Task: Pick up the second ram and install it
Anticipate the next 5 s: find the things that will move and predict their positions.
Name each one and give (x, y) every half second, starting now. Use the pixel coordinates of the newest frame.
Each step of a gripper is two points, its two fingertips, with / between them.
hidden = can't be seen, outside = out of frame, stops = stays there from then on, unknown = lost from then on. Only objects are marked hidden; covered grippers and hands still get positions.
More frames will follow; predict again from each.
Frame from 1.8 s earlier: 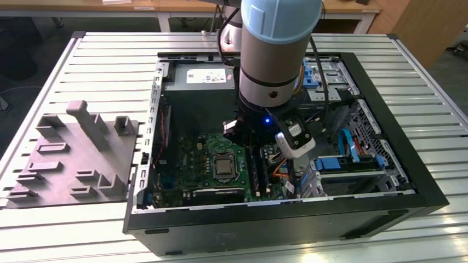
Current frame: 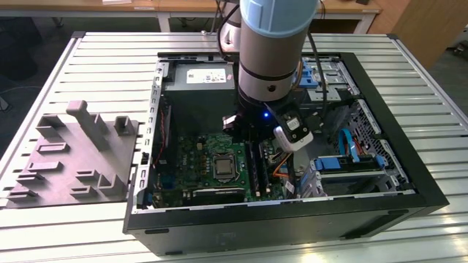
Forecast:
gripper: (256, 150)/(256, 150) (256, 148)/(256, 148) (255, 145)/(255, 145) (254, 141)/(254, 141) (253, 137)/(253, 137) (253, 136)/(253, 136) (253, 137)/(253, 137) stops

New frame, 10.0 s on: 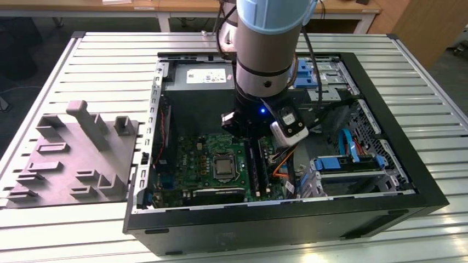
gripper: (254, 148)/(254, 148) (255, 153)/(255, 153) (256, 158)/(256, 158) (257, 162)/(257, 163) (258, 166)/(257, 166) (258, 169)/(258, 169) (258, 170)/(258, 170) stops

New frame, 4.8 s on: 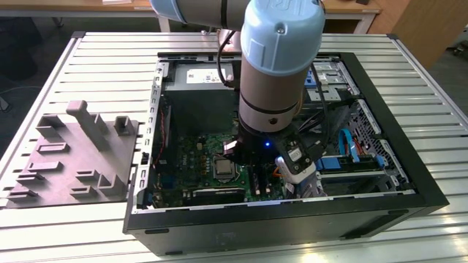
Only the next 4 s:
gripper: (257, 173)/(257, 173) (257, 173)/(257, 173) (257, 173)/(257, 173) (258, 169)/(258, 169) (259, 164)/(259, 164) (259, 163)/(259, 163) (258, 158)/(258, 158) (258, 154)/(258, 154) (258, 153)/(258, 153)

